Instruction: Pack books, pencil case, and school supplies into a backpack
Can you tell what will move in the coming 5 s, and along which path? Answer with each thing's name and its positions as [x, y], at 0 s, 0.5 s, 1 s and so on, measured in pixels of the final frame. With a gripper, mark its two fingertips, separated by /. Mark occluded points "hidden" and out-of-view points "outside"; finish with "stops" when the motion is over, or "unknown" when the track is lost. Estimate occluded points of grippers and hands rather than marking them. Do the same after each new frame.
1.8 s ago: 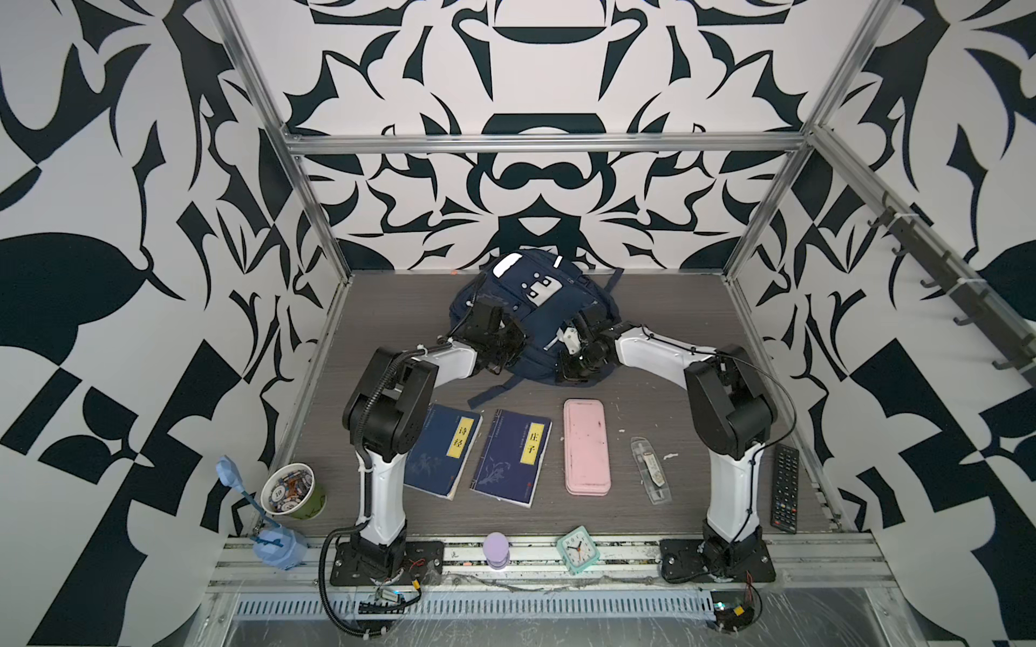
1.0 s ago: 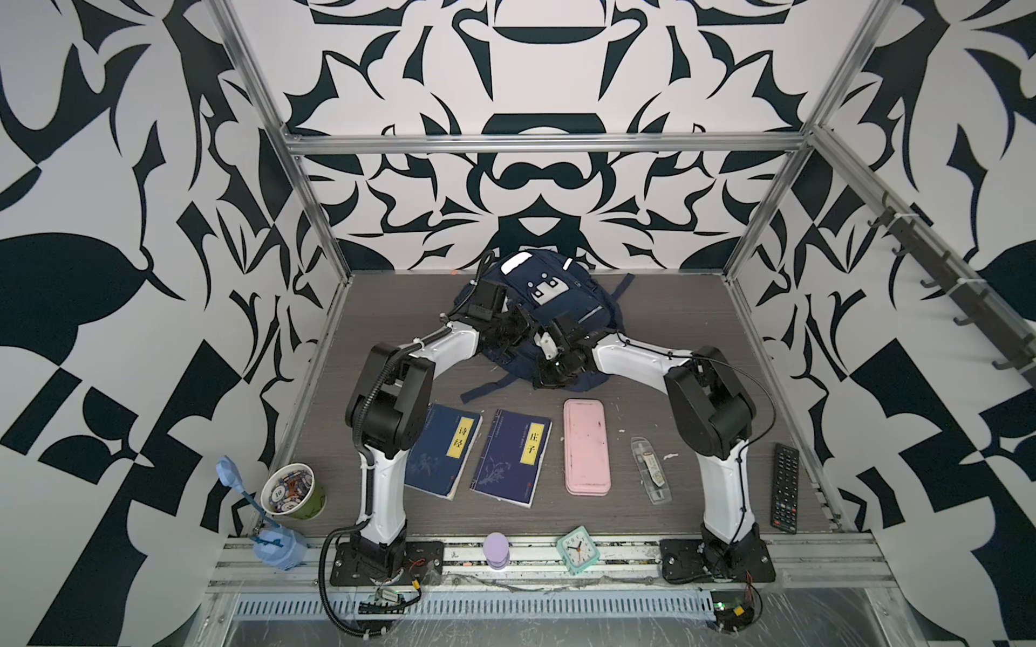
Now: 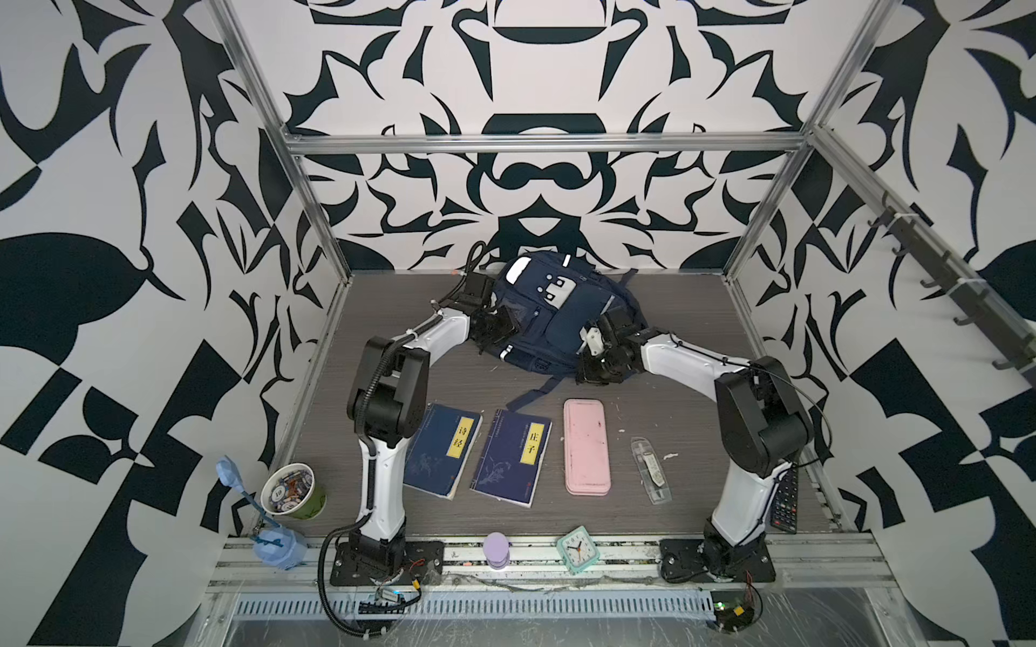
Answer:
indigo book with yellow label: [512, 458] [512, 458] [512, 458] [512, 458] [512, 458] [512, 458] [512, 458] [512, 458] [512, 458] [518, 452] [528, 442]
left gripper: [510, 336]/[505, 341] [508, 338]/[503, 343] [508, 338]/[503, 343] [511, 336]/[506, 343] [523, 332]/[516, 345] [520, 373]/[511, 386] [512, 411]/[502, 425] [506, 434]/[496, 448] stops
right gripper: [581, 374]/[586, 378] [552, 383]/[557, 388] [528, 375]/[533, 380] [543, 371]/[549, 379] [586, 359]/[591, 372] [577, 376]/[584, 390] [557, 405]/[565, 419] [538, 438]/[545, 452] [541, 446]/[548, 460] [539, 435]/[546, 448] [537, 417]/[544, 430]

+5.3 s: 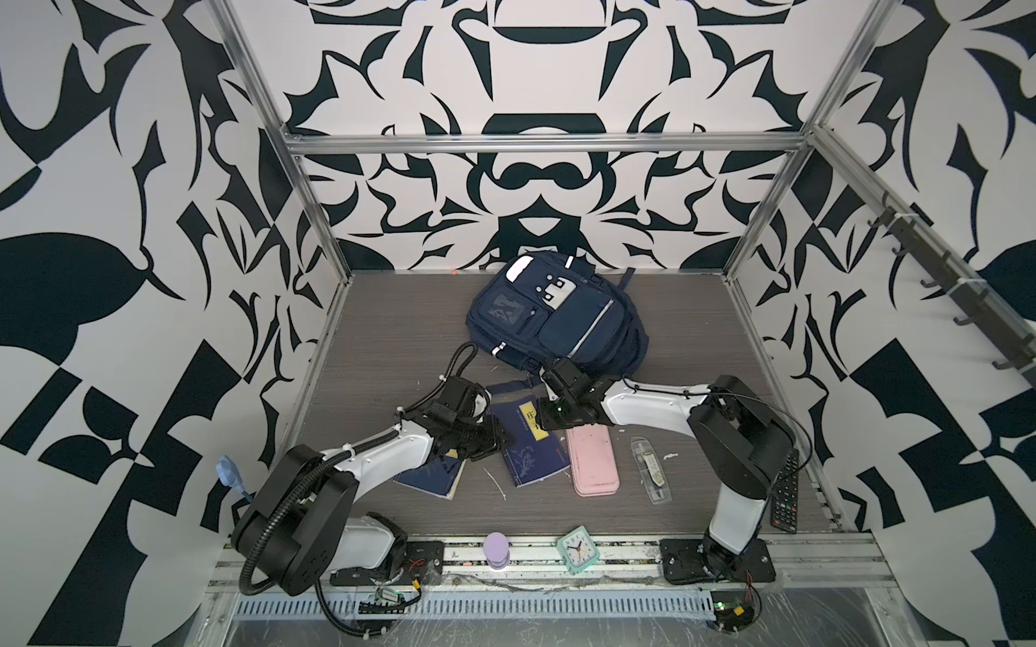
indigo book with yellow label: [531, 440] [524, 431] [518, 410] [530, 383] [537, 380] [543, 374] [585, 357] [627, 342] [639, 352] [644, 364] [643, 365]
left gripper: [512, 435]/[503, 446] [508, 422]/[501, 432] [503, 397]/[499, 407] [514, 373]/[510, 383] [521, 370]/[516, 380] [522, 365]/[517, 379] [529, 346]/[523, 362] [544, 330]/[535, 348] [575, 344]/[562, 360] [599, 362]/[583, 375] [589, 348]/[576, 358]
right gripper: [537, 416]/[544, 429] [533, 418]/[541, 431] [540, 397]/[547, 412] [559, 374]/[566, 389] [547, 379]/[557, 391] [552, 370]/[558, 378] [596, 353]/[602, 361] [639, 339]/[644, 347] [650, 349]/[655, 357] [656, 361]/[660, 369] [654, 361]/[659, 369]

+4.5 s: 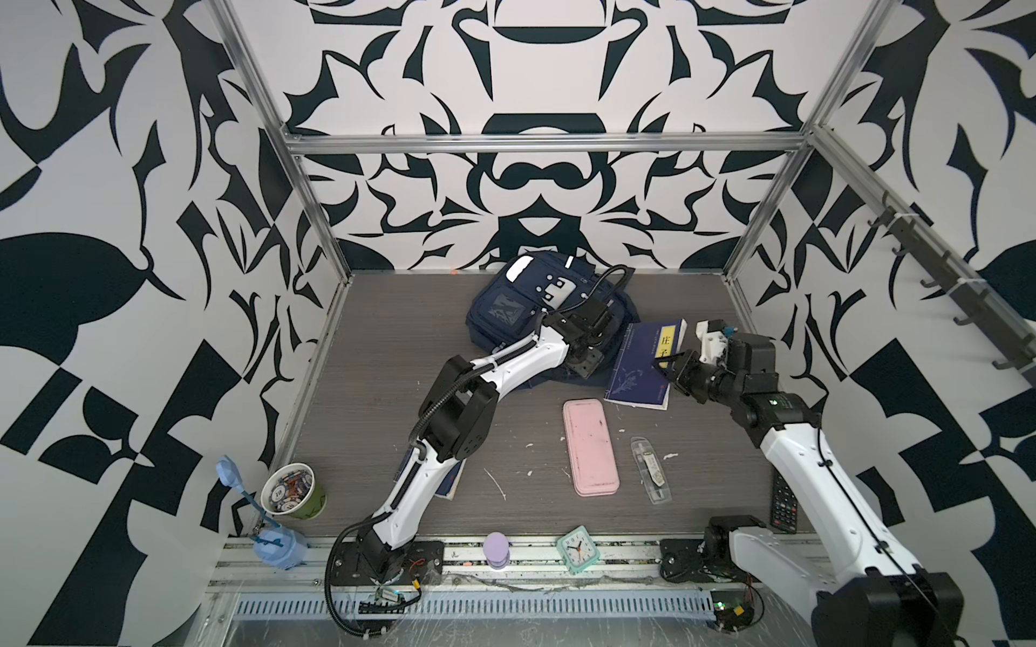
indigo book with yellow label: [644, 364] [643, 365] [642, 365] [633, 353] [607, 326] hidden hidden hidden hidden hidden hidden
left gripper: [599, 362]/[583, 375] [589, 348]/[576, 358] [579, 334]/[569, 340] [570, 312]/[563, 317] [558, 292]/[552, 298] [551, 291]/[546, 298] [548, 288]/[543, 294] [551, 290]/[546, 297] [558, 297]/[553, 303] [563, 301]/[559, 307] [562, 312]/[555, 320]
right gripper: [656, 361]/[660, 369] [654, 361]/[659, 369] [653, 362]/[658, 370] [646, 350]/[650, 357] [619, 323]/[624, 330] [586, 313]/[590, 322] [571, 307]/[574, 316] [576, 311]/[581, 322] [588, 324]/[598, 339] [615, 320]/[623, 336] [618, 333]/[626, 348]

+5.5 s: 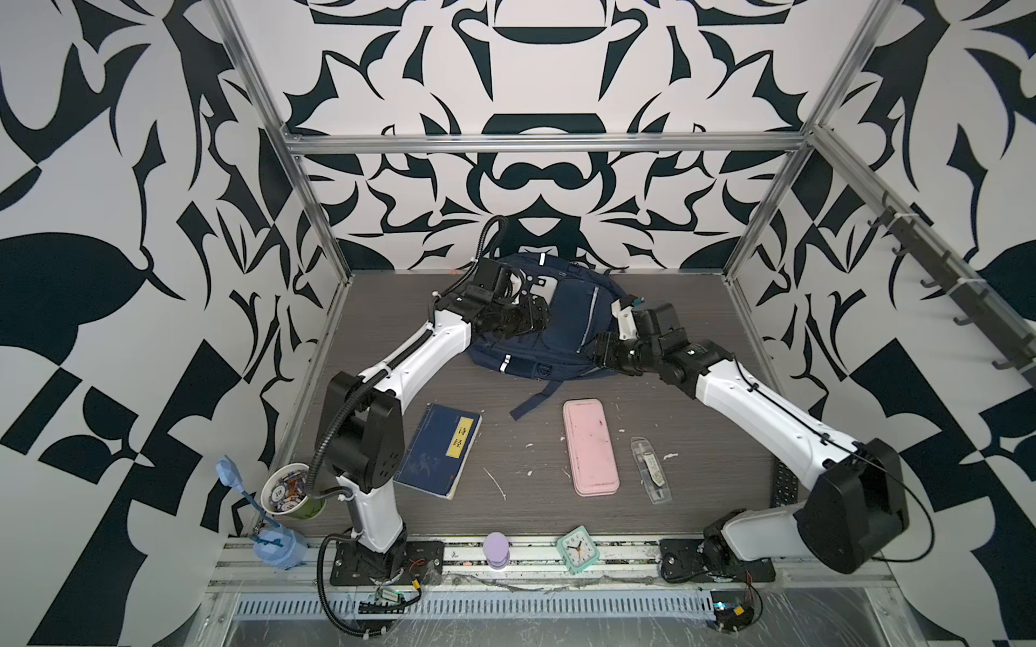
blue book with yellow label: [439, 451] [439, 451] [439, 451] [439, 451] [439, 451] [481, 438] [491, 434] stops
left gripper: [547, 312]/[541, 330] [489, 364]/[479, 378] [473, 375]/[459, 393] [457, 385]/[439, 407] [447, 391]/[427, 416] [470, 394]/[450, 417] [474, 399]/[456, 420] [483, 411]/[467, 431] [483, 418]/[469, 436] stops
right gripper: [583, 348]/[592, 362] [542, 375]/[552, 390] [515, 393]/[523, 407] [487, 411]/[495, 425] [463, 419]/[471, 430] [495, 387]/[503, 398] [512, 387]/[522, 397] [516, 405]/[524, 416] [516, 416]/[524, 427] [513, 417]/[521, 426] [507, 417]/[516, 426]

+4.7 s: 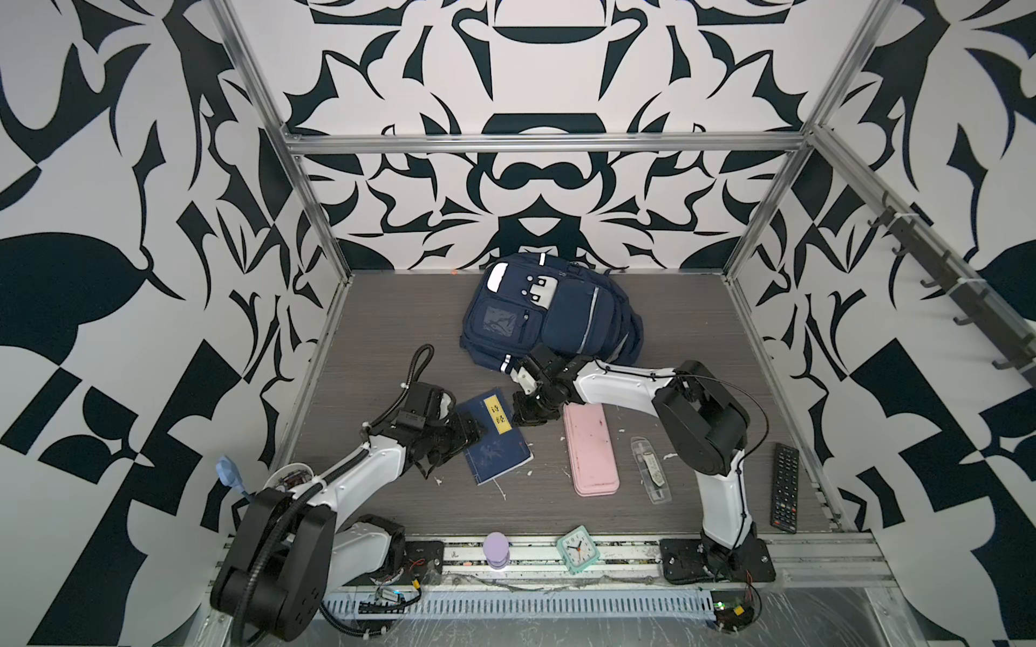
blue book with yellow label: [494, 435] [490, 430] [488, 428] [486, 418] [490, 397] [518, 385] [521, 382] [518, 383] [517, 382] [547, 365] [614, 347]
left gripper: [477, 425]/[466, 442] [488, 417]/[478, 429] [482, 418]/[474, 429] [475, 411]/[469, 421] [479, 391]/[476, 401] [513, 380]/[507, 390] [516, 378]/[510, 388] [516, 378]/[508, 388] [514, 373]/[505, 387] [511, 359]/[503, 376] [534, 340]/[526, 357]
right gripper: [512, 416]/[520, 425] [505, 417]/[513, 427] [502, 418]/[511, 428] [507, 409]/[517, 420] [522, 385]/[533, 398] [526, 361]/[536, 375] [524, 361]/[534, 374] [529, 369]/[536, 377] [529, 373]/[536, 381] [560, 360]/[566, 368] [625, 344]/[630, 352]

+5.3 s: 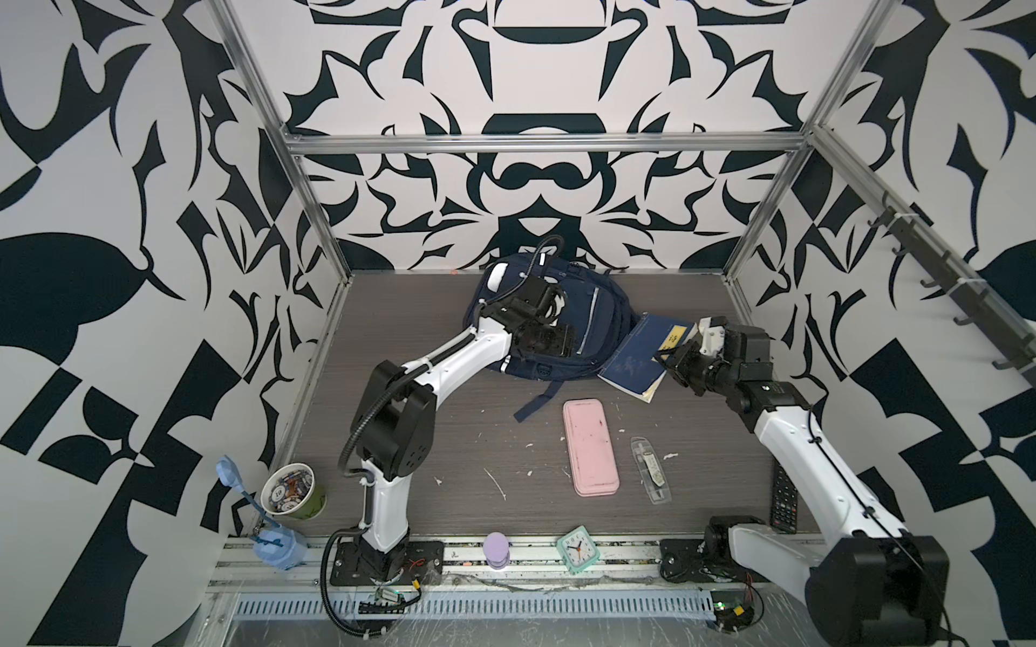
blue book with yellow label: [647, 357] [657, 367] [659, 371] [656, 370] [641, 362] [612, 345] hidden hidden hidden hidden hidden
left gripper: [573, 338]/[562, 354] [601, 348]/[586, 361] [611, 356]/[597, 365] [604, 359]/[597, 364] [575, 322]/[568, 328] [556, 306]/[551, 313] [550, 304]/[545, 310] stops
right gripper: [656, 353]/[660, 361] [666, 363]/[671, 371] [669, 367]/[674, 375] [667, 366]/[672, 374] [652, 357]/[657, 366] [625, 342]/[629, 350] [594, 334]/[599, 342] [579, 333]/[584, 341] stops

